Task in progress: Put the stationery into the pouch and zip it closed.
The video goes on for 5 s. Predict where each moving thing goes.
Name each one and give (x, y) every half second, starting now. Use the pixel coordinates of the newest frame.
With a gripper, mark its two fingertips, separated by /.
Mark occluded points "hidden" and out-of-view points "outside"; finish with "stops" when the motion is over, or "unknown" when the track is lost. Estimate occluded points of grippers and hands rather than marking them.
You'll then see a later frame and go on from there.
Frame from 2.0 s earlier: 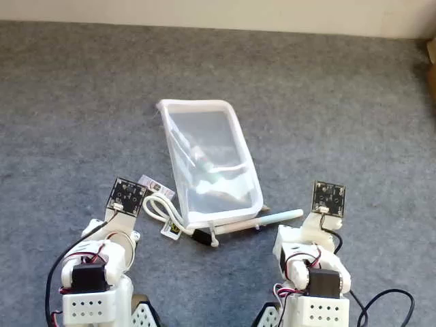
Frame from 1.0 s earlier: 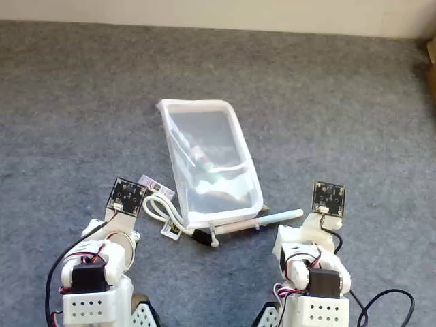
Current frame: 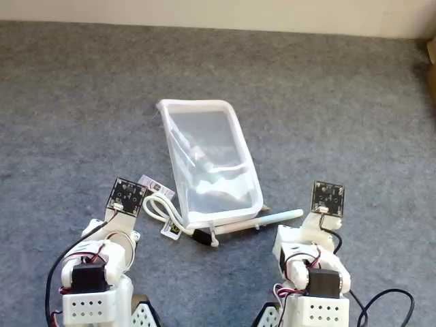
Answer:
translucent zip pouch: (210, 163) (210, 163) (210, 163) (210, 163) (210, 163) (209, 161) (211, 159) (219, 148) (222, 129) (222, 126) (222, 123)
pastel pink and blue pen: (258, 221) (258, 221) (258, 221) (258, 221) (259, 222) (263, 223) hidden hidden (260, 238) stops
right gripper: (298, 233)/(303, 234) (300, 232)/(305, 232) (278, 205)/(283, 203) (243, 220)/(252, 217) (209, 232)/(225, 226) (207, 233)/(224, 227) (210, 229)/(221, 224) (218, 216)/(224, 213) (221, 192)/(227, 190) (219, 191)/(225, 188) (217, 189)/(223, 187)

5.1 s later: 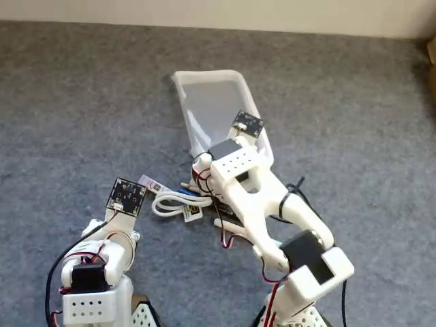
translucent zip pouch: (222, 123) (221, 121) (220, 121) (220, 122) (219, 125) (218, 127) (216, 127) (211, 133) (209, 135) (207, 138) (201, 141)
left gripper: (121, 218)/(127, 219) (121, 218)/(127, 219) (121, 218)/(127, 219) (121, 218)/(127, 219) (121, 218)/(127, 219) (118, 203)/(135, 206) (119, 181)/(152, 186) (140, 170)/(175, 178) (148, 166)/(182, 174) (151, 167)/(177, 173) (152, 168)/(161, 174)
right gripper: (217, 189)/(223, 187) (215, 186)/(222, 184) (214, 181)/(220, 179) (212, 176)/(218, 173) (211, 177)/(218, 174) (211, 179)/(217, 176) (210, 180)/(216, 178) (204, 183)/(209, 180) (201, 188)/(207, 184) (205, 193)/(210, 189) (211, 193)/(216, 190)

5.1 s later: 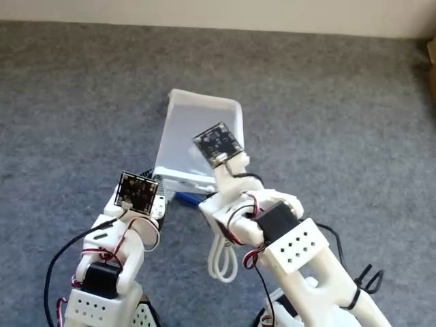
translucent zip pouch: (200, 141) (191, 142) (172, 144) (154, 147) (135, 150) (103, 156) (94, 159) (91, 159) (87, 160) (87, 160) (91, 159)
green and white glue stick: (207, 166) (207, 166) (207, 166) (207, 166) (207, 166) (207, 166) hidden hidden hidden (204, 178) (212, 172)
left gripper: (152, 168)/(159, 174) (141, 167)/(147, 171) (124, 166)/(130, 170) (106, 166)/(112, 168) (88, 166)/(94, 167) (57, 166)/(62, 167) (47, 168)/(52, 169) (44, 169)/(50, 170) (41, 170)/(47, 170) (41, 170)/(46, 170) (45, 169)/(51, 169)
right gripper: (212, 193)/(217, 190) (236, 189)/(243, 186) (241, 186)/(252, 182) (244, 184)/(261, 179) (248, 181)/(269, 175) (226, 173)/(249, 166) (198, 162)/(221, 153) (190, 165)/(212, 154) (189, 172)/(211, 160) (193, 173)/(206, 165) (200, 165)/(213, 158)

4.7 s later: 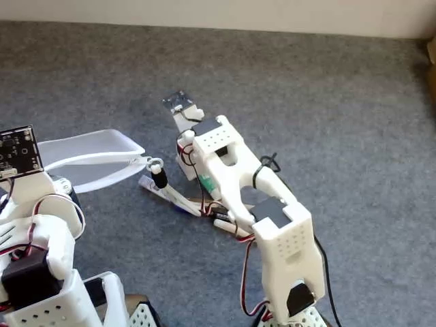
translucent zip pouch: (87, 160) (94, 158) (124, 149) (143, 142) (155, 137) (155, 136) (155, 136) (155, 135) (155, 135) (149, 134) (142, 134)
green and white glue stick: (205, 179) (217, 166) (234, 160) (234, 156) (223, 147) (187, 128) (169, 126) (158, 126) (156, 128) (154, 132) (151, 137)
left gripper: (41, 170)/(46, 170) (49, 168)/(54, 168) (73, 155)/(79, 156) (94, 138)/(100, 139) (106, 127)/(112, 128) (106, 125)/(112, 127) (106, 125)/(112, 127) (106, 125)/(112, 127) (106, 125)/(112, 127) (99, 124)/(105, 126) (90, 123)/(96, 124)
right gripper: (194, 174)/(206, 166) (205, 157)/(219, 151) (222, 142)/(238, 138) (222, 136)/(242, 133) (211, 125)/(235, 123) (174, 104)/(202, 102) (154, 109)/(181, 103) (141, 114)/(167, 104) (139, 119)/(161, 107) (150, 136)/(170, 121) (166, 156)/(184, 140)

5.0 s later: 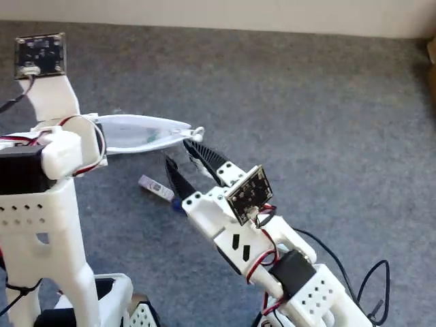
translucent zip pouch: (142, 134) (102, 135) (68, 143) (39, 154) (27, 157) (30, 154) (36, 151) (42, 148) (112, 129) (151, 133) (142, 136)
green and white glue stick: (151, 137) (113, 135) (77, 146) (41, 162) (27, 167) (31, 164) (38, 161) (45, 157) (120, 130) (164, 134) (162, 134)
small lilac eraser: (157, 188) (157, 188) (157, 188) hidden hidden hidden hidden (193, 180) (239, 191) hidden (258, 222)
left gripper: (90, 123)/(96, 124) (52, 127)/(59, 126) (20, 147)/(25, 145) outside outside outside outside (0, 159)/(4, 157) (60, 132)/(65, 131) (101, 129)/(107, 129) (91, 133)/(97, 133)
right gripper: (166, 156)/(184, 140) (202, 185)/(221, 172) (179, 196)/(198, 182) (155, 197)/(174, 181) (144, 192)/(160, 178) (152, 187)/(166, 175) (166, 182)/(178, 171) (180, 176)/(191, 168) (226, 183)/(239, 177) (248, 200)/(261, 195) (248, 217)/(260, 212)

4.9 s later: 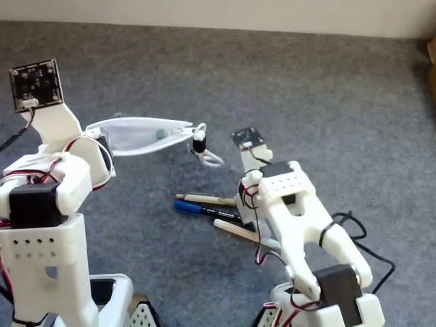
small lilac eraser: (258, 221) (258, 225) (251, 206) (245, 186) (210, 160) (163, 133) (139, 123) (132, 125) (136, 134) (133, 140) (130, 139)
right gripper: (248, 217)/(260, 212) (248, 218)/(260, 213) (240, 200)/(253, 194) (232, 182)/(246, 175) (193, 156)/(211, 147) (144, 127)/(163, 116) (120, 115)/(138, 103) (113, 117)/(129, 105) (117, 125)/(133, 109) (130, 129)/(146, 113) (171, 137)/(191, 128)

